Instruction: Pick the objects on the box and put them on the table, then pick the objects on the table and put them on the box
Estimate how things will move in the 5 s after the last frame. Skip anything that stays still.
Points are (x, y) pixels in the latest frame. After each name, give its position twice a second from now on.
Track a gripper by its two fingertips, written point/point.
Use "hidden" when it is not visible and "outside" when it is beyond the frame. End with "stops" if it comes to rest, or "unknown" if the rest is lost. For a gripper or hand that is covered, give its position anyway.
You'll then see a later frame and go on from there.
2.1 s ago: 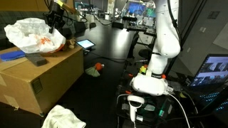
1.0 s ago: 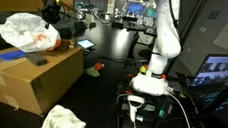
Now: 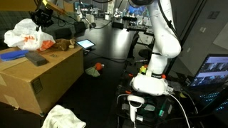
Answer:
gripper: (40, 32)/(38, 31) (47, 27)/(36, 24) (53, 24)/(38, 20) (50, 35)/(34, 35) (41, 41)/(24, 44) (30, 43)/(11, 47) (22, 45)/(1, 48) (12, 49)/outside (15, 51)/outside (22, 50)/(3, 53) (26, 52)/(8, 55)

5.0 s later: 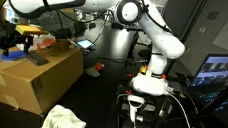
blue sponge: (14, 55) (15, 55) (15, 55) (14, 56) (12, 58) (17, 58) (19, 57) stops
dark gray foam block: (36, 58) (36, 58) (36, 59) (37, 59) (37, 59) (43, 58) (47, 58) stops
gripper: (26, 52)/(8, 55) (27, 53)/(9, 56) (29, 56)/(13, 61) (29, 56)/(14, 62) (28, 58)/(19, 62) (31, 61)/(30, 62) (35, 59)/(34, 60) (26, 50)/(25, 51) (27, 49)/(25, 52) (39, 49)/(32, 55) (41, 47)/(33, 54)

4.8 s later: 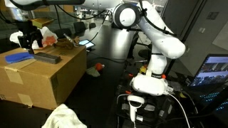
blue sponge: (19, 57) (19, 57) (19, 57) (19, 57) (20, 49) (16, 54) (16, 54) (16, 54) (14, 55) (12, 55) (10, 54)
dark gray foam block: (47, 58) (47, 58) (47, 58) (47, 58) (47, 58) (47, 58) (47, 58) (47, 58) (45, 58) (42, 59) (37, 58)
gripper: (41, 47)/(33, 53) (39, 50)/(30, 55) (36, 51)/(27, 57) (35, 52)/(25, 58) (36, 54)/(26, 60) (37, 55)/(30, 60) (38, 55)/(29, 61) (39, 56)/(27, 61) (36, 56)/(21, 60) (28, 57)/(9, 61) (25, 55)/(6, 60)

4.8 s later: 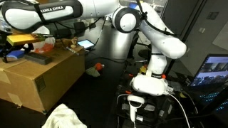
blue sponge: (10, 54) (10, 53) (11, 53) (7, 52) (6, 51) (4, 52) hidden hidden (26, 75) (66, 79) (88, 85)
gripper: (26, 56)/(7, 61) (25, 53)/(6, 58) (27, 53)/(8, 57) (23, 52)/(13, 55) (21, 53)/(17, 53) (18, 53)/(14, 54) outside (10, 62)/(7, 64) (44, 65)/(43, 67) (77, 71)/(77, 72) (97, 79)/(97, 80)

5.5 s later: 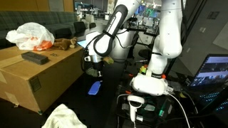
blue sponge: (95, 88) (86, 89) (85, 91) stops
gripper: (102, 83)/(102, 84) (94, 86)/(94, 87) (94, 87)/(92, 89) (97, 84)/(94, 90) (100, 78)/(97, 83) (100, 66)/(96, 71) (99, 57)/(94, 61) (96, 51)/(90, 54) (91, 47)/(84, 51) (84, 45)/(76, 50) (78, 49)/(68, 56)

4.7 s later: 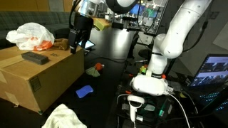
gripper: (82, 47)/(73, 53) (72, 48)/(62, 55) (51, 48)/(35, 58) (28, 54)/(0, 67) (21, 57)/outside (23, 55)/outside (29, 57)/(3, 68) (47, 54)/(30, 62) (55, 47)/(44, 53) (58, 45)/(50, 50) (56, 46)/(52, 51)

